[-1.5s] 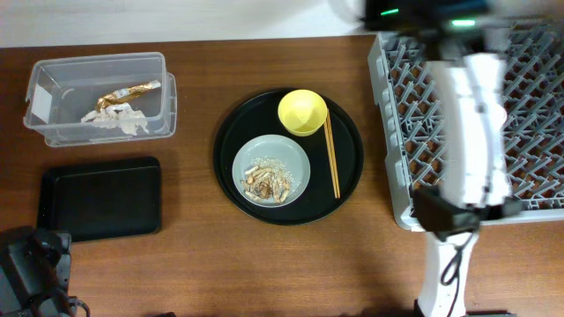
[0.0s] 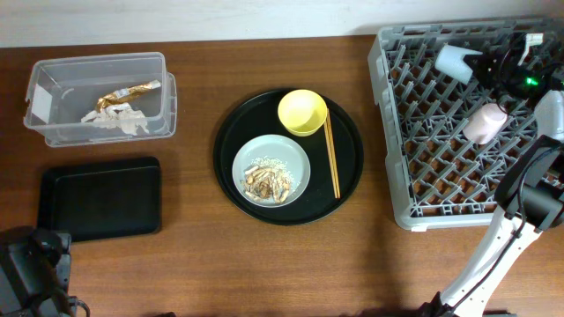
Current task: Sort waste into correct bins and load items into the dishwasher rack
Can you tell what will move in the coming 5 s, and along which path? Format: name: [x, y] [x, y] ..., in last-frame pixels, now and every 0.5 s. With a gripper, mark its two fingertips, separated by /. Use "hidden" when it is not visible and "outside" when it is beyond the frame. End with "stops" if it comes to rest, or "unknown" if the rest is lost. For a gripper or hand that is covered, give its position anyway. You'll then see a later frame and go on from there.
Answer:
light blue cup: [456, 63] [453, 63] [450, 63] [449, 65] [448, 67] [453, 69] [469, 77] stops
right gripper: [464, 58]/[469, 54] outside outside outside outside [449, 58]/[459, 69] [468, 64]/[479, 75] [472, 57]/[488, 69] [460, 62]/[477, 71] [457, 26]/[469, 40] [323, 82]/[335, 83]

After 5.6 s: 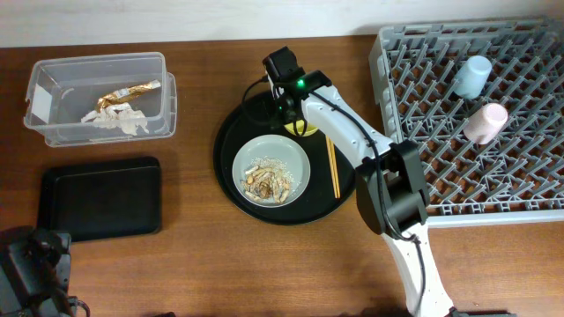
yellow bowl: [302, 113] [301, 115] [343, 90] [396, 90] [437, 119] [468, 143] [464, 144] [474, 150] [484, 167] [480, 170] [480, 170]
right gripper: [279, 122]/[292, 121] [280, 124]/[287, 123] [322, 96]/[327, 96] [381, 89]/[385, 90] [434, 109]/[437, 112] [475, 125]/[477, 130] [475, 127]/[477, 132] [494, 134]/[495, 142] [538, 140]/[537, 161] [527, 137]/[531, 154] [484, 140]/[496, 156]

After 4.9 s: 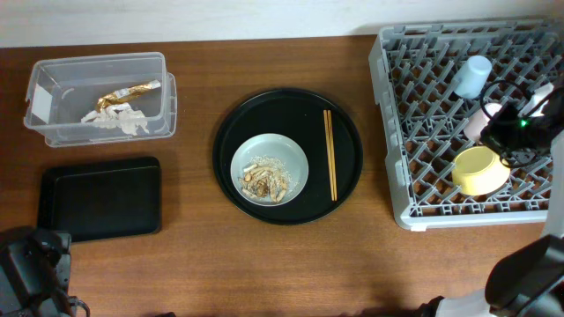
right gripper: [484, 137]/[495, 152] [486, 152]/[498, 169] [493, 148]/[504, 164] [471, 157]/[485, 168] [488, 153]/[501, 165] [484, 145]/[497, 158] [466, 111]/[476, 125] [437, 98]/[446, 111] [392, 117]/[404, 125] [348, 136]/[361, 139] [323, 138]/[336, 138]

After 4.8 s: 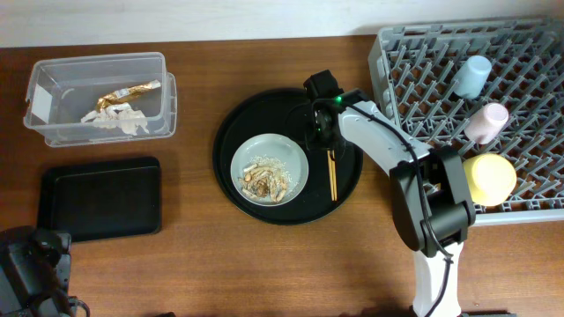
wooden chopstick: [329, 155] [333, 129] [337, 104] [409, 89] hidden hidden hidden hidden hidden hidden hidden
right gripper: [321, 148]/[335, 148] [327, 123]/[337, 123] [333, 98]/[339, 98] [405, 85]/[411, 85] [403, 88]/[410, 94] [360, 114]/[373, 118] [326, 142]/[342, 143] [323, 153]/[335, 153] [323, 151]/[332, 151] [336, 127]/[345, 128] [335, 130]/[347, 131]

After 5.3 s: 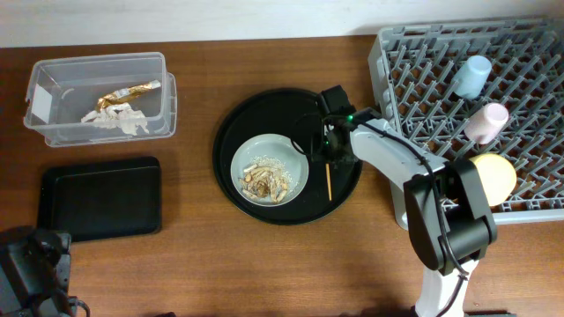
wooden chopstick: [326, 155] [326, 155] [338, 138] [408, 92] [401, 121] stops
left gripper: outside outside outside outside outside outside outside outside [167, 180]/[159, 216] [254, 154]/[249, 183] [306, 147]/[299, 168]
right gripper: [319, 159]/[335, 159] [324, 161]/[330, 161] [336, 142]/[341, 142] [405, 96]/[410, 96] [398, 111]/[404, 111] [436, 120]/[448, 126] [505, 148]/[516, 158] [528, 153]/[536, 163] stops

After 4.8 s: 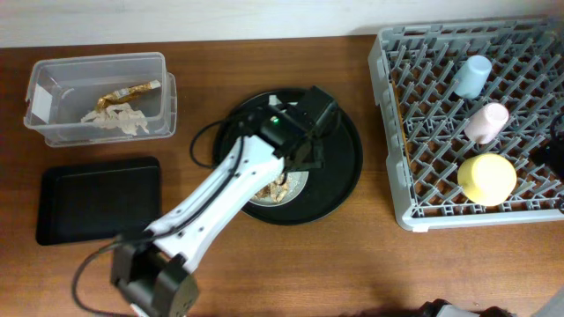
pale grey plate: [270, 170] [270, 170] [270, 170] [265, 170] [261, 170] [206, 169] [151, 169] [112, 182] [108, 177] [122, 167] [119, 167]
peanut shells and rice scraps: [265, 180] [265, 180] [265, 180] [261, 180] [257, 180] [209, 181] [160, 182] [106, 187] [95, 182] [111, 177] [111, 190]
left gripper: [304, 141]/[299, 166] [308, 155]/[300, 172] [309, 166]/[298, 168] [304, 165]/[296, 167] [299, 164]/[294, 166] [244, 153]/[239, 155] [189, 143]/[183, 145] [134, 151]/[130, 153] [124, 143]/[120, 145] [136, 130]/[132, 133] [120, 127]/[117, 131]

